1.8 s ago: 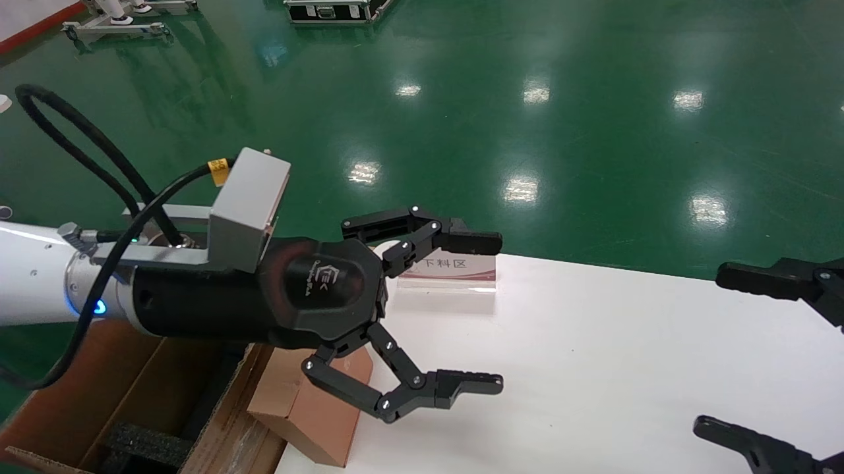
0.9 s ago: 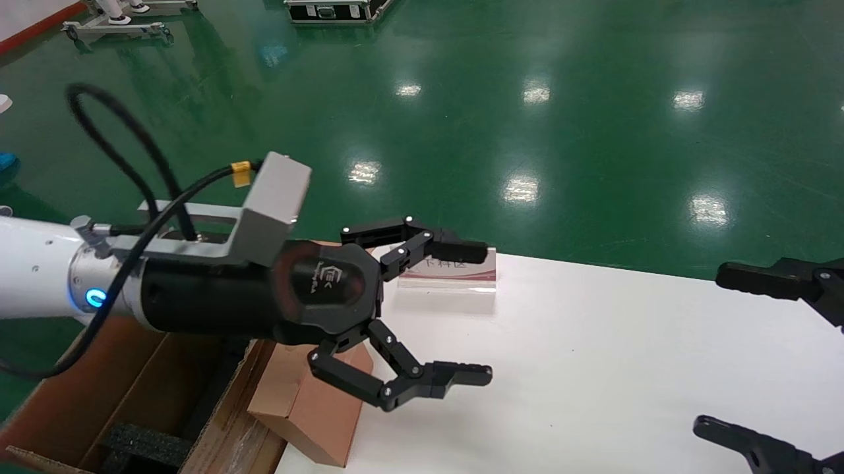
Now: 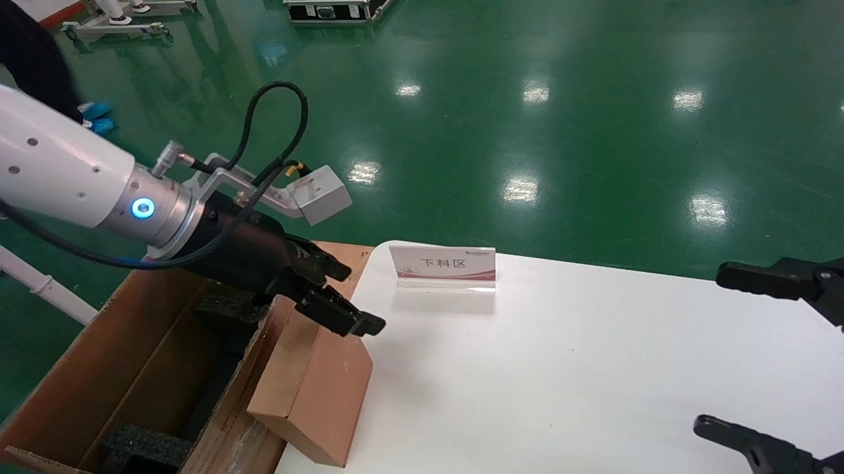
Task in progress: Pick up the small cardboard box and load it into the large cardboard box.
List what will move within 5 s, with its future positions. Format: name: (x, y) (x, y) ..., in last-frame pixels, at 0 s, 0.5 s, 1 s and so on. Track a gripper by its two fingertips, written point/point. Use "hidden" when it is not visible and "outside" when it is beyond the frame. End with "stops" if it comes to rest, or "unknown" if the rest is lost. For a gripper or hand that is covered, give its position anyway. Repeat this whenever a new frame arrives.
small cardboard box: (311, 374) (311, 374) (311, 374) (310, 373) (308, 373) (307, 376) (305, 380) (318, 317) (245, 213) (154, 236) (116, 315)
robot's left gripper: (393, 325)/(372, 273) (361, 327)/(333, 283) (338, 353)/(308, 309) (330, 375)/(301, 332) (318, 385)/(290, 341) (319, 384)/(292, 342) (319, 380)/(299, 348) (325, 339)/(315, 325) (282, 187)/(275, 180) (156, 211)/(149, 205) (133, 291)/(126, 286)
robot's right gripper: outside outside outside outside outside outside outside (820, 452)/(826, 401) (819, 431)/(820, 419) stops

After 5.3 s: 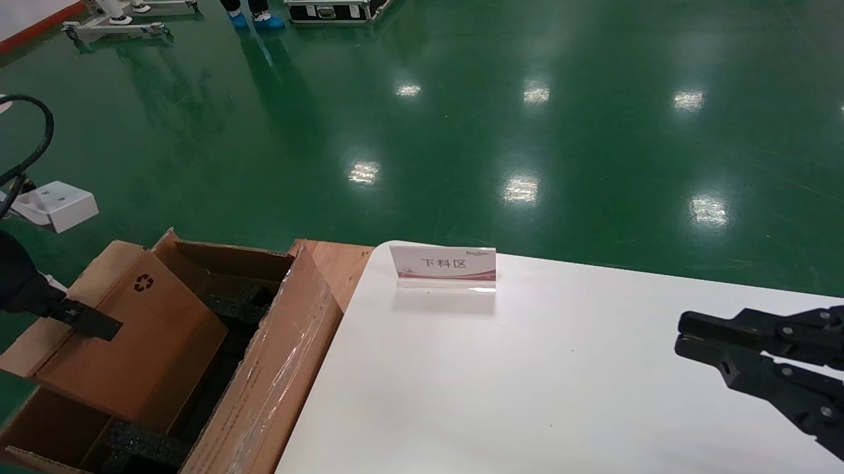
small cardboard box: (113, 337) (104, 352) (107, 346) stops
large cardboard box with foam inserts: (182, 374) (182, 374) (182, 374) (178, 375) (174, 376) (171, 375) (169, 373) (165, 372) (160, 372) (161, 371) (171, 369)
robot's left gripper: (130, 312)/(123, 308) (119, 327)/(112, 323) (116, 325)/(110, 321) (116, 321)/(110, 318) (119, 327)/(113, 323) (123, 334)/(117, 331) (123, 322)/(117, 319) (123, 297)/(118, 294) (124, 296)/(118, 293) (117, 311)/(112, 308) (118, 313)/(109, 309)
robot's right gripper: (819, 431)/(820, 419) (820, 452)/(826, 401) outside outside outside stops

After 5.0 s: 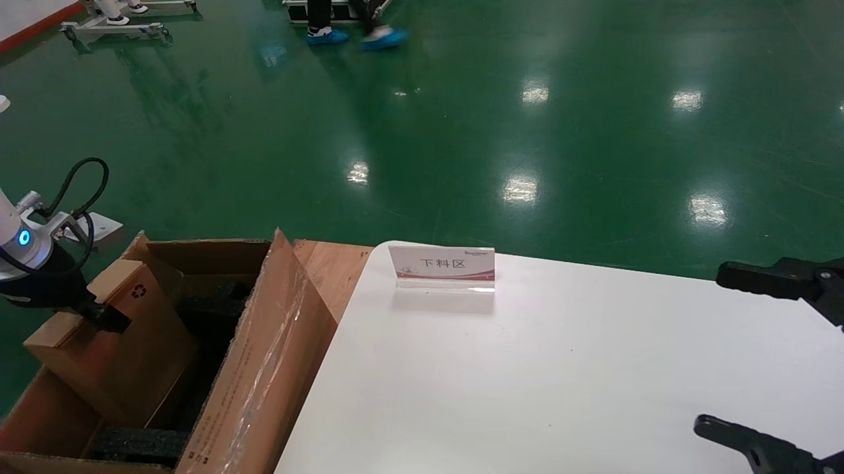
small cardboard box: (112, 345) (129, 357) (153, 376) (177, 395) stops
robot's left gripper: (118, 313)/(109, 309) (124, 317)/(100, 304) (156, 305)/(120, 282) (246, 260)/(215, 224) (304, 261)/(279, 219) (388, 303)/(370, 252) (463, 347)/(453, 280) (508, 377)/(504, 281) (492, 383)/(493, 257) (483, 376)/(484, 246) (483, 376)/(484, 246)

